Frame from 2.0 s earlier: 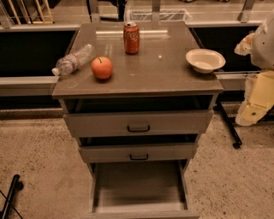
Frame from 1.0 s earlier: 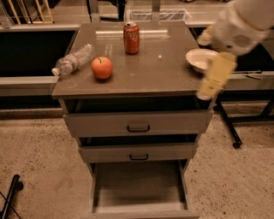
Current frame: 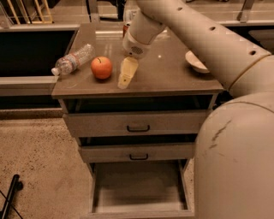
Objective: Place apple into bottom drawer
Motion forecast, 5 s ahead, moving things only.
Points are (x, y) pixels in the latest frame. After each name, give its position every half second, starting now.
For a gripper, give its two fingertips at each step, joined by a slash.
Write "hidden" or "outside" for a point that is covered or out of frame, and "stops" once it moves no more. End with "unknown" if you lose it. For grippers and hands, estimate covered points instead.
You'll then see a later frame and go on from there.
red apple: (102, 68) (102, 68) (102, 68) (100, 69) (98, 71) (99, 73) (111, 75) (114, 82) (113, 96) (122, 127) (131, 145)
robot gripper: (122, 87)/(122, 52) (114, 85)/(116, 53) (104, 81)/(106, 54) (102, 80)/(103, 58) (100, 78)/(100, 61) (104, 81)/(101, 62) (120, 83)/(111, 61) (122, 91)/(114, 69) (120, 106)/(112, 83) (128, 139)/(123, 113) (134, 157)/(132, 131)

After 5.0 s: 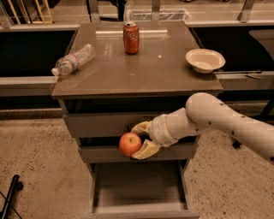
red apple: (131, 145) (138, 159) (143, 171) (143, 174) (146, 175) (149, 188) (149, 195) (159, 198) (169, 203) stops
robot gripper: (134, 157)/(132, 131) (141, 171)/(141, 147) (145, 182)/(146, 160) (144, 185)/(147, 164) (147, 185)/(151, 166) (149, 196)/(153, 179) (149, 204)/(153, 187) (147, 205)/(156, 180) (147, 211)/(158, 177) (150, 211)/(161, 176) (160, 204)/(171, 170)

